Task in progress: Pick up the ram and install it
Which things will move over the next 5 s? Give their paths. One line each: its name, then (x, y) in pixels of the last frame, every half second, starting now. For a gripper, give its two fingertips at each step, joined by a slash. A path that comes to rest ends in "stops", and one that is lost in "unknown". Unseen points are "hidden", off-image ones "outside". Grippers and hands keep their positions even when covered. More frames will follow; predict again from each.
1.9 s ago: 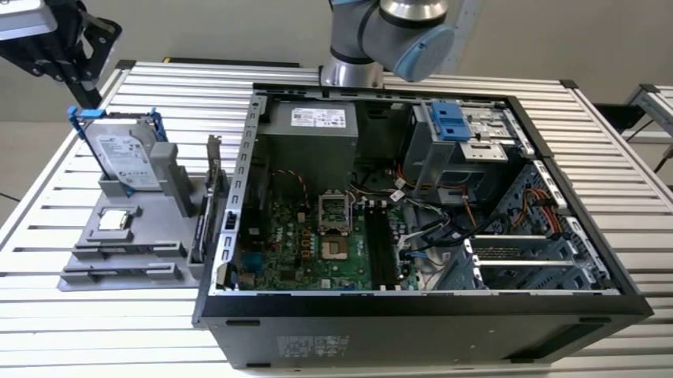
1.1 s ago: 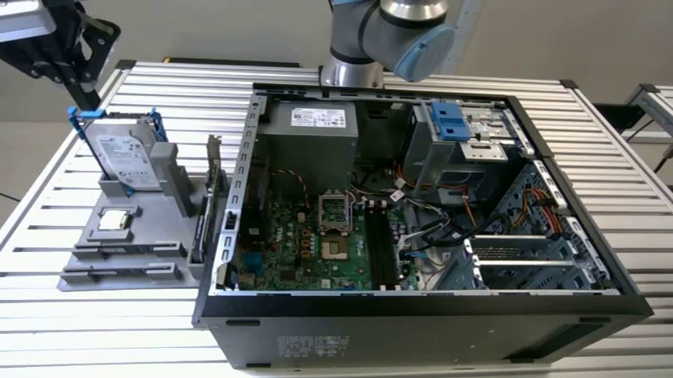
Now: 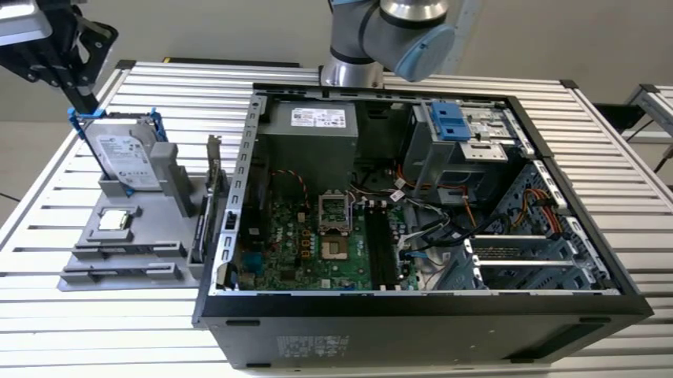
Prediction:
gripper: (91, 110)/(91, 110) (89, 112)/(89, 112) (87, 115)/(87, 115) (85, 118)/(85, 118) (83, 122)/(83, 122) (80, 125)/(80, 125) (78, 129)/(78, 129) (76, 132)/(76, 132) (73, 136)/(73, 136) (71, 139)/(71, 139) (69, 143)/(69, 143)

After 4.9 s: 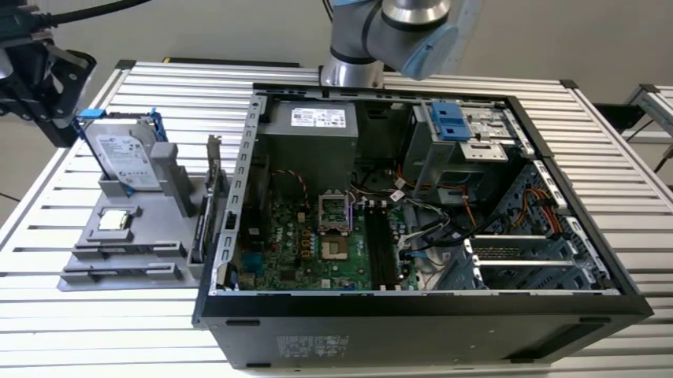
gripper: (69, 142)/(69, 142) (67, 146)/(67, 146) (65, 149)/(65, 149) (62, 152)/(62, 152) (61, 155)/(61, 155) (59, 156)/(59, 156) (61, 157)/(61, 157) (63, 157)/(63, 157) (63, 158)/(63, 158) (60, 162)/(60, 162) (57, 168)/(57, 168)

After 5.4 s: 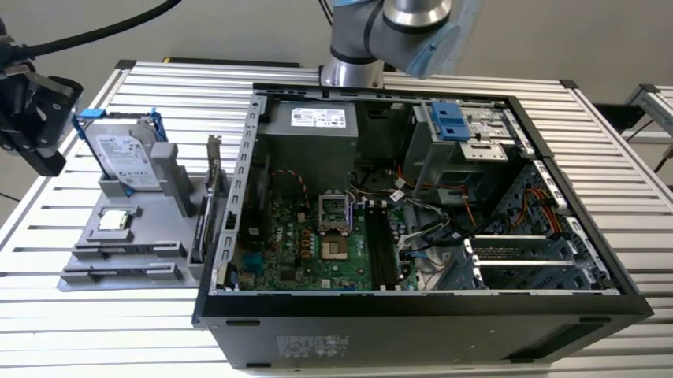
gripper: (56, 170)/(56, 170) (59, 170)/(59, 170) (64, 170)/(64, 170) (69, 170)/(69, 170) (74, 170)/(74, 170) (79, 170)/(79, 170) stops

